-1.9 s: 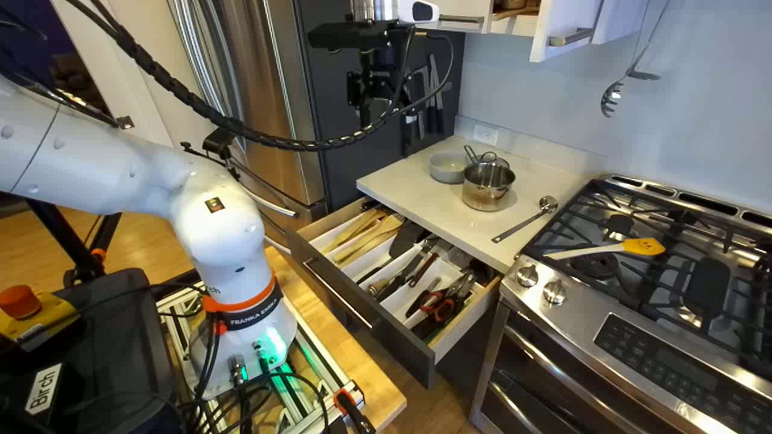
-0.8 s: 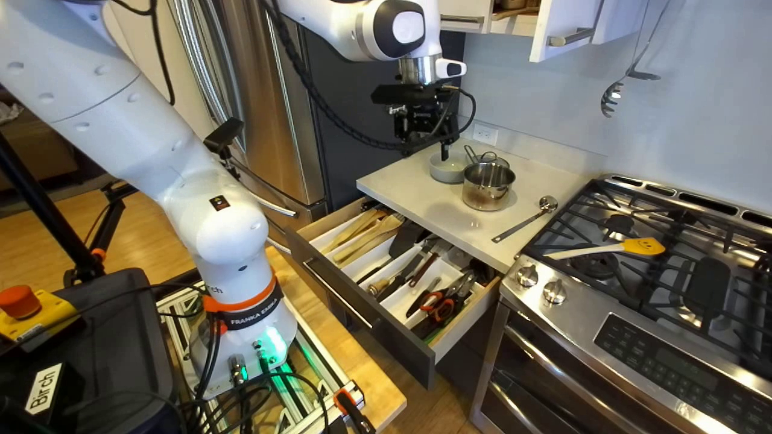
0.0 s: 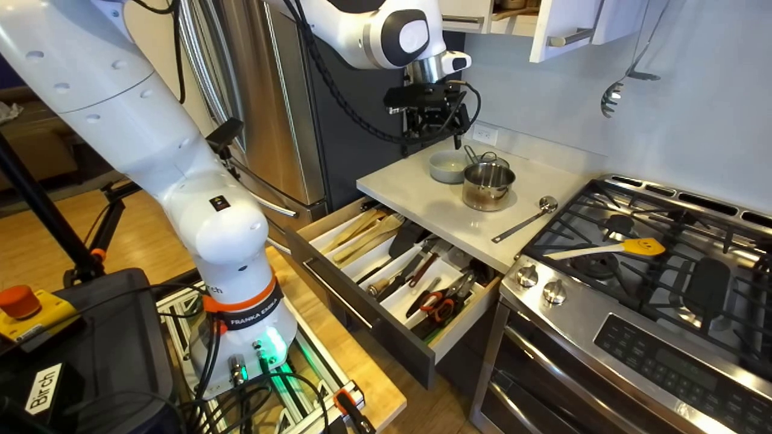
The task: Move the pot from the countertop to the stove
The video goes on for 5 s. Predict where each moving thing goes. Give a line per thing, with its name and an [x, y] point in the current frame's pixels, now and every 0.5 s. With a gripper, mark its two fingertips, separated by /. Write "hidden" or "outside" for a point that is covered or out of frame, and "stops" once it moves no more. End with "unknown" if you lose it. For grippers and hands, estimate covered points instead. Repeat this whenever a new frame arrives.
gripper: [459, 148]/[427, 147] [472, 145]/[443, 147] [484, 166]/[456, 169] [482, 162]/[455, 164] [482, 179]/[460, 181] [475, 184]/[469, 184] [477, 182]/[475, 182] [468, 177]/[466, 177] [466, 176]/[456, 176] [471, 181]/[454, 180] [465, 183]/[462, 183]

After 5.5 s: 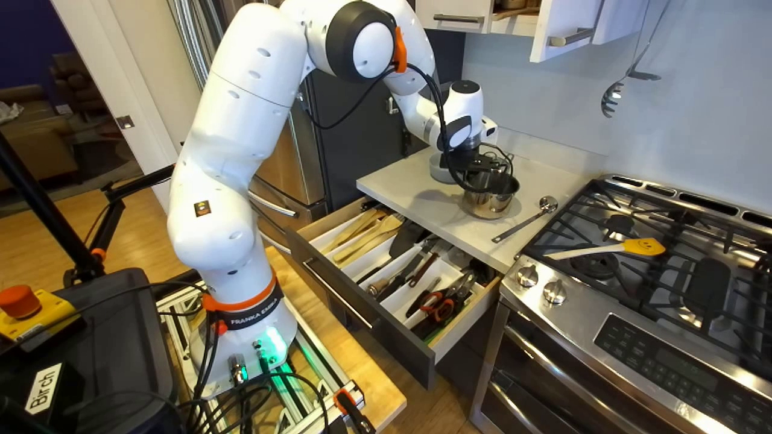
stainless steel pot: [490, 193] [523, 188] [570, 200] [600, 228] [625, 233] [654, 237] [683, 248] [704, 254] [705, 262] [692, 269] [692, 273]
gripper: [468, 180]/[466, 180] [495, 172]/[493, 172] [537, 184]/[535, 185] [565, 208]/[562, 208] [597, 213]/[594, 213] [587, 196]/[585, 195] [656, 217]/[652, 216] [665, 214]/[662, 213] [673, 228]/[670, 227] [668, 238]/[665, 237] [664, 240]/[661, 239]

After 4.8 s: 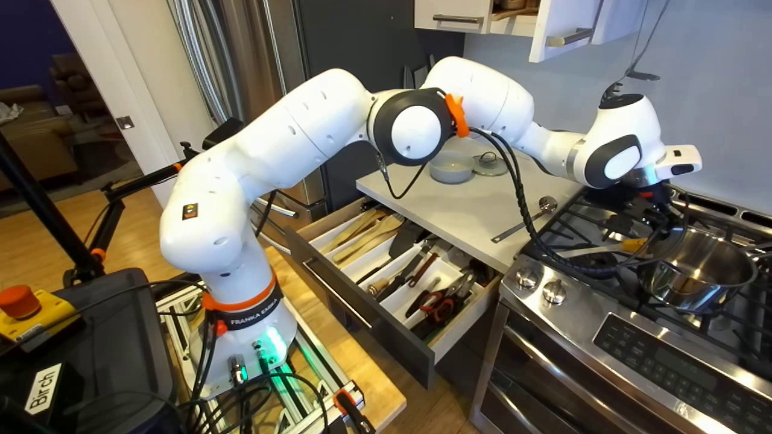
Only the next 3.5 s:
gripper: [668, 237]/[665, 236] [665, 241]/[658, 238] [693, 220]/[661, 214] [668, 209]/[627, 202] [574, 210]/[541, 202] [493, 194]/[464, 190] [439, 155]/[412, 156] [411, 142]/[384, 144]

